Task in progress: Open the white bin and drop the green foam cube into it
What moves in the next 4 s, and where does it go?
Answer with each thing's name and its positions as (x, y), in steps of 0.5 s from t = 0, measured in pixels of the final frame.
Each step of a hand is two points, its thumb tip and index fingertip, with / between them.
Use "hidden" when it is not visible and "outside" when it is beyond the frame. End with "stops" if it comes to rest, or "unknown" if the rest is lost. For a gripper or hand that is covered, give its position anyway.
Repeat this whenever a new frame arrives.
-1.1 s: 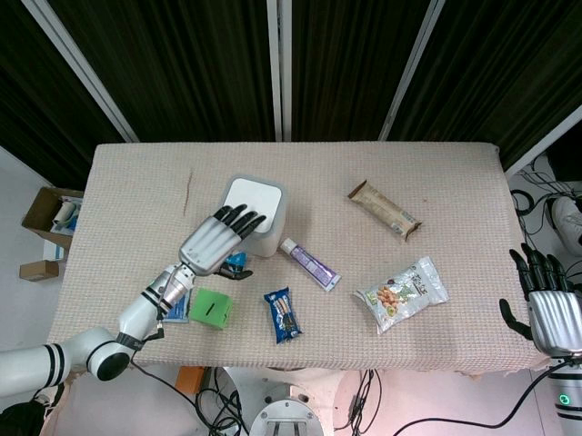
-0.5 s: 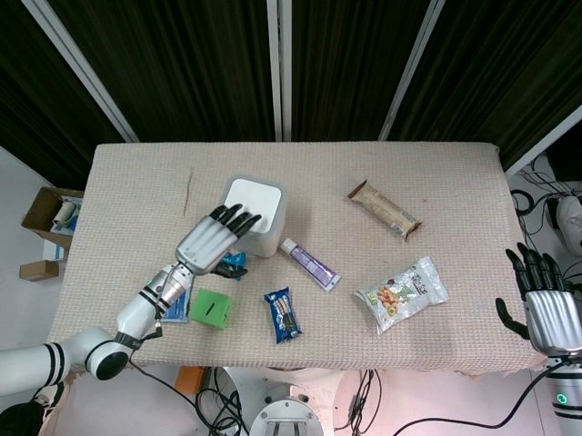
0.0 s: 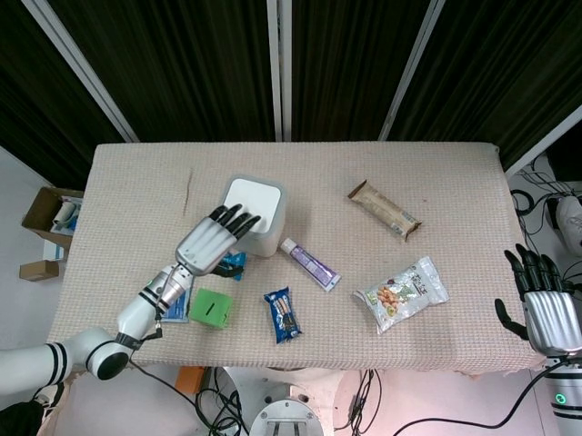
green foam cube: (210, 308) (210, 308) (210, 308) (212, 307) (208, 288) (209, 236) (234, 192) (252, 205) (257, 222)
left robot hand: (243, 269)/(260, 217) (225, 265)/(232, 205) (212, 316)/(224, 261) (207, 327)/(226, 282) (198, 303)/(217, 269) (203, 256)/(214, 215) (230, 213)/(235, 169) (242, 222)/(251, 176) (235, 228)/(244, 163)
right robot hand: (497, 300)/(506, 251) (499, 298)/(509, 249) (498, 301)/(507, 252) (501, 302)/(511, 253) (503, 302)/(513, 252) (504, 300)/(514, 251) (506, 298)/(517, 249) stops

